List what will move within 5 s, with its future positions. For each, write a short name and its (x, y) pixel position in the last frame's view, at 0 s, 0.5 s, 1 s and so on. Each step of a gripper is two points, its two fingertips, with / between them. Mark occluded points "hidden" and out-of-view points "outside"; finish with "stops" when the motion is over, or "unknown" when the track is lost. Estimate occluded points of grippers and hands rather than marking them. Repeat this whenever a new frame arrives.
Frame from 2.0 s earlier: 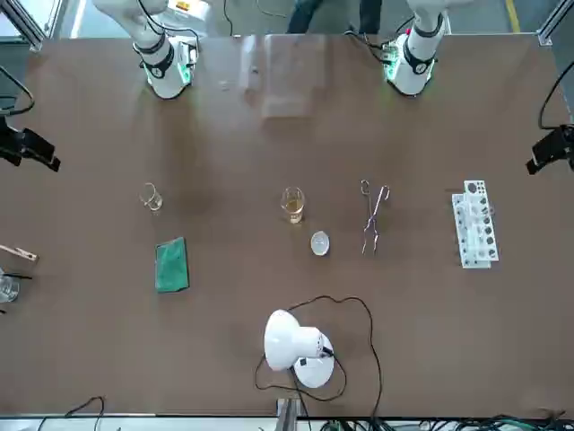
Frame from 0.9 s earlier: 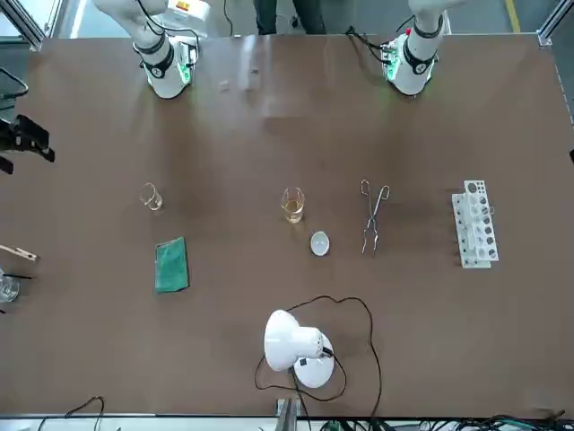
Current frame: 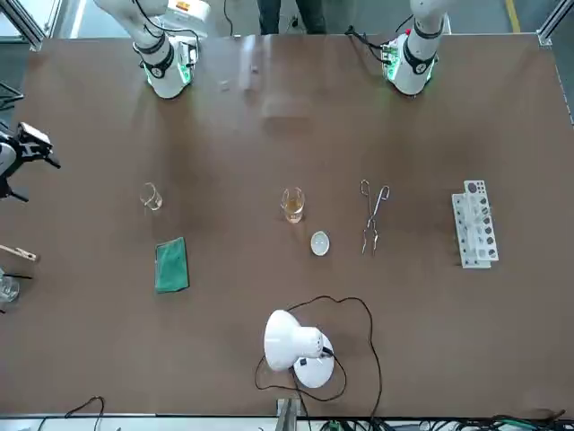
left gripper: (60, 167)/(28, 200) (61, 180)/(39, 221) (82, 192)/(71, 232) (108, 202)/(101, 236) (125, 200)/(121, 231) (134, 198)/(130, 229) (139, 192)/(136, 223) (141, 187)/(137, 219) (145, 182)/(143, 213) (149, 179)/(147, 210) (152, 180)/(150, 210)
right gripper: outside outside (552, 183)/(567, 223) (519, 198)/(529, 234) (499, 201)/(506, 237) (486, 201)/(492, 235) (477, 199)/(481, 229) (475, 202)/(478, 227) (475, 204)/(478, 224) (475, 206)/(478, 222) (476, 209)/(477, 221)

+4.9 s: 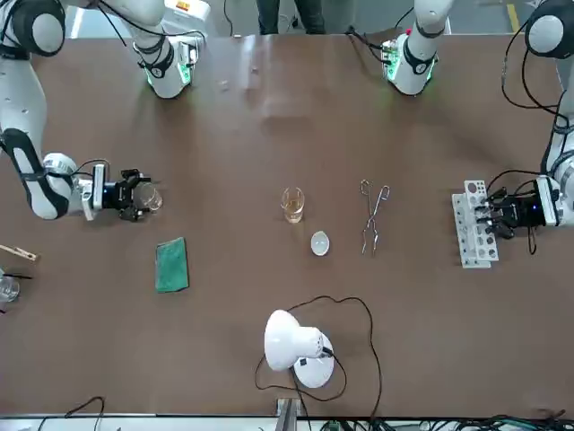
glass test tube: (479, 215) (479, 215) (479, 215) (481, 215) (483, 214) (485, 213) (485, 212) (487, 211) (490, 210) (492, 209) (497, 208)
left gripper: (152, 180)/(150, 210) (153, 181)/(152, 212) (154, 182)/(153, 213) (156, 183)/(155, 215) (159, 186)/(158, 216) (159, 187)/(159, 216) (161, 187)/(160, 216) (162, 191)/(162, 212) (160, 193)/(160, 210) stops
right gripper: (475, 208)/(477, 221) (476, 211)/(477, 220) (476, 211)/(477, 220) (479, 210)/(481, 219) (481, 208)/(483, 218) (483, 207)/(485, 216) (484, 205)/(485, 215) (485, 205)/(487, 214) (487, 204)/(489, 213) (490, 203)/(491, 212) (494, 200)/(496, 211)

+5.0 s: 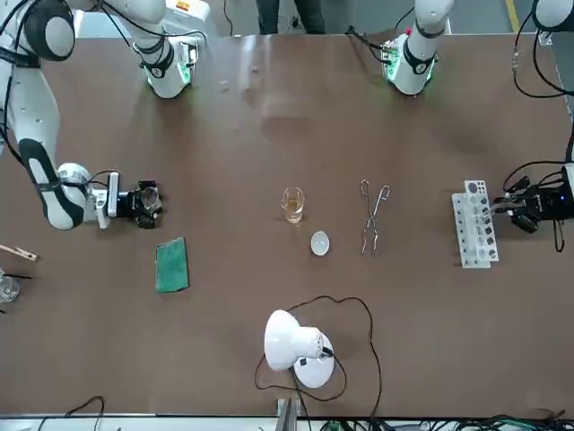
small clear glass beaker: (152, 200) (159, 202) (171, 200) (196, 198) (209, 200) (222, 202) (226, 203) stops
glass test tube: (497, 208) (498, 209) (491, 209) (456, 209) (418, 219) (381, 228) (351, 225) (341, 214) (332, 205) (323, 199) (318, 199)
left gripper: (161, 197)/(161, 211) (170, 198)/(170, 213) (183, 195)/(183, 211) (208, 192)/(208, 207) (221, 194)/(221, 210) (233, 196)/(233, 212) (238, 199)/(237, 215) (241, 199)/(240, 214) stops
right gripper: (494, 200)/(496, 211) (497, 199)/(498, 210) (485, 200)/(486, 210) (450, 197)/(449, 207) (416, 208)/(414, 220) (381, 219)/(379, 232) (347, 217)/(345, 228) (339, 207)/(336, 216) (331, 200)/(329, 210) (321, 195)/(319, 205) (317, 195)/(316, 204)

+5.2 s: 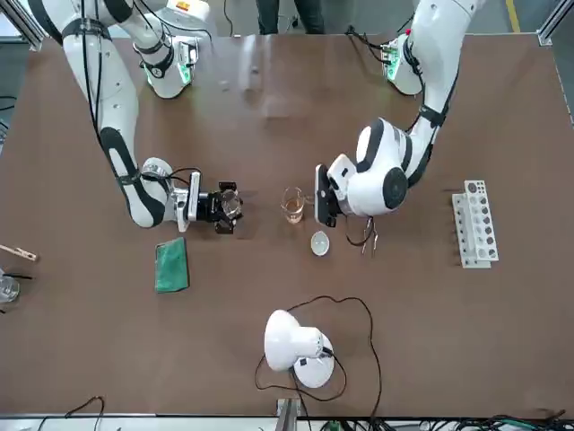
right gripper: (317, 195)/(316, 205) (312, 196)/(312, 206) (307, 196)/(307, 206) (305, 196)/(305, 206) (305, 197)/(305, 207) (304, 196)/(304, 206) stops

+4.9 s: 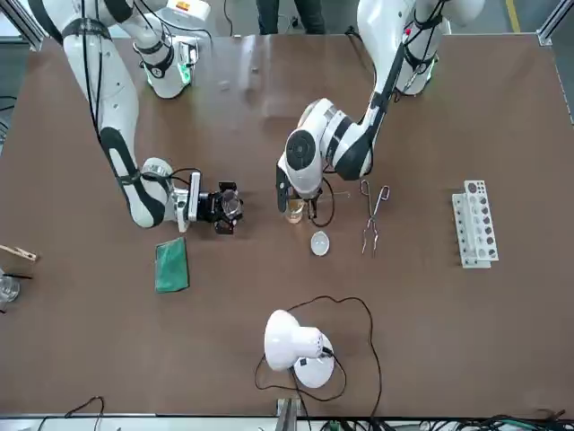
small clear glass beaker: (231, 204) (231, 204) (231, 204) (231, 204) (231, 204) (231, 204) (236, 204) (258, 203) (276, 194) (289, 183) (296, 174)
glass test tube: (324, 197) (323, 196) (322, 195) (321, 195) (317, 202) (335, 222) (384, 242) (445, 223) (483, 211) (506, 210) (506, 219)
left gripper: (242, 200)/(242, 215) (242, 200)/(242, 215) (242, 200)/(242, 215) (242, 200)/(242, 215) (242, 200)/(242, 215) (242, 200)/(242, 215) (247, 199)/(247, 215) (270, 198)/(269, 215) (288, 189)/(286, 205) (301, 177)/(298, 194) (307, 168)/(304, 185)
right gripper: (301, 194)/(301, 203) (300, 193)/(300, 202) (300, 193)/(300, 202) (299, 192)/(299, 201) (303, 199)/(303, 208) (332, 217)/(332, 228) (380, 236)/(380, 248) (439, 217)/(439, 229) (476, 202)/(475, 214) (503, 201)/(504, 212) (507, 209)/(510, 219)

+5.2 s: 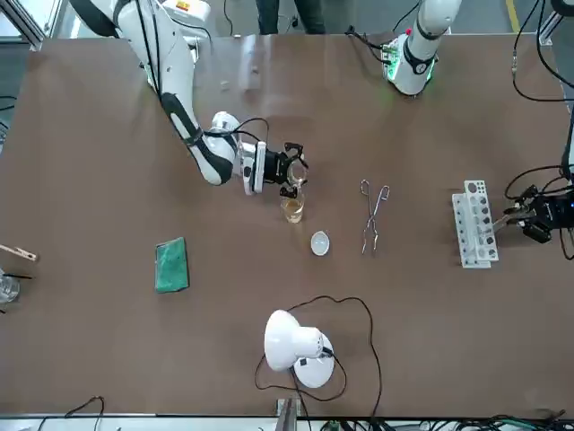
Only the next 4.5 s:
glass test tube: (501, 223) (499, 215) (497, 208) (494, 207) (491, 207) (486, 209) (484, 212) (481, 214) stops
right gripper: (504, 212)/(507, 222) (500, 205)/(503, 215) (497, 198)/(499, 209) (492, 199)/(494, 209) (488, 201)/(490, 211) (483, 202)/(484, 212) (483, 207)/(484, 216) (480, 208)/(482, 217) stops

